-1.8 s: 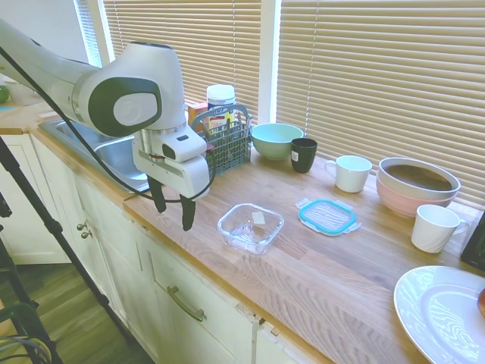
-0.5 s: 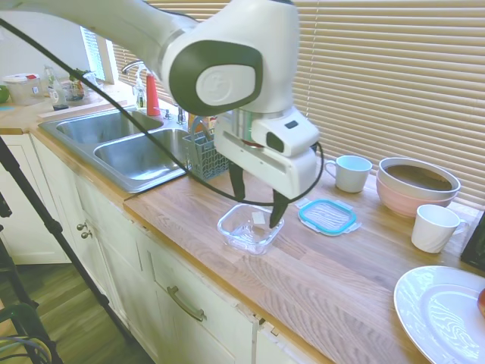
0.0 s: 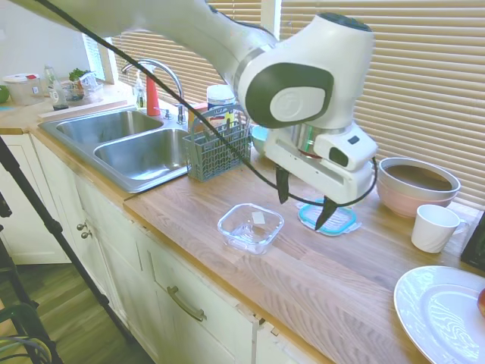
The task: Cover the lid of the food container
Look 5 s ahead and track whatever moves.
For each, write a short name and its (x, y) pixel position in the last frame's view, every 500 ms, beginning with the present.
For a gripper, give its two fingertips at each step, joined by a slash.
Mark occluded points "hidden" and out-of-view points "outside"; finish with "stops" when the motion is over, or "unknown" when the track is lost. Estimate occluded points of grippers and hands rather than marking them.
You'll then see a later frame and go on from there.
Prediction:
clear lid with blue rim: (327, 216) (327, 216) (327, 216) (327, 216) (324, 215) (321, 213) (321, 213) (316, 210) (307, 207) (303, 203) (304, 196)
gripper: (313, 222)/(283, 199) (345, 228)/(314, 205) (354, 231)/(325, 209) (356, 232)/(328, 210) (352, 224)/(326, 203) (349, 221)/(324, 200) (349, 222)/(325, 201) (345, 220)/(327, 204) (335, 215)/(325, 207) (325, 207)/(324, 207) (329, 189)/(329, 189)

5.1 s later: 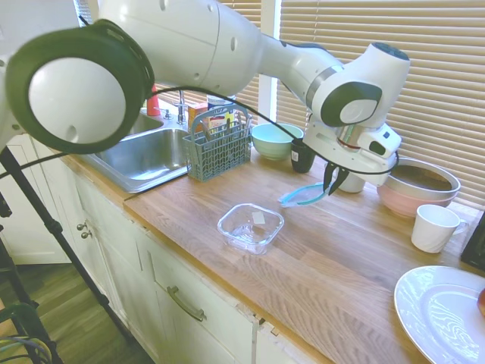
clear lid with blue rim: (304, 195) (300, 199) (303, 204) (304, 211) (290, 208) (277, 204) (264, 205) (249, 203) (240, 201) (246, 202) (244, 206)
square glass food container: (251, 228) (251, 228) (251, 228) (251, 228) (251, 228) (250, 229) (247, 228) (241, 226) (236, 223) stops
gripper: (329, 187)/(329, 187) (320, 179)/(320, 179) (310, 180)/(310, 180) (312, 184)/(312, 184) (291, 179)/(291, 179) (272, 170)/(272, 170) (247, 179)/(247, 179) (231, 174)/(231, 174) (226, 169)/(226, 169) (227, 171)/(227, 171) (222, 184)/(222, 184)

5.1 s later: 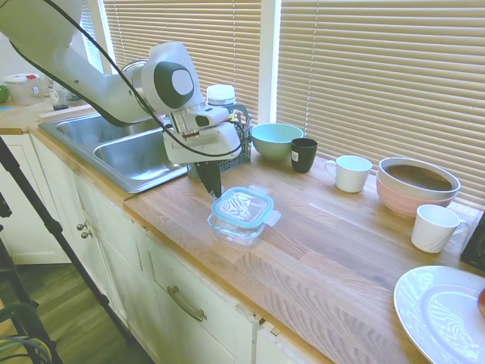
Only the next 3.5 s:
clear lid with blue rim: (242, 207) (251, 213) (255, 221) (258, 228) (255, 232) stops
square glass food container: (239, 221) (244, 237) (250, 240) (255, 241) stops
gripper: (219, 189)/(219, 189) (225, 188)/(225, 188) (231, 201)/(231, 201) (227, 212)/(227, 212) (224, 216)/(224, 216) (223, 215)/(222, 215) (220, 192)/(204, 192) (200, 198)/(174, 188)

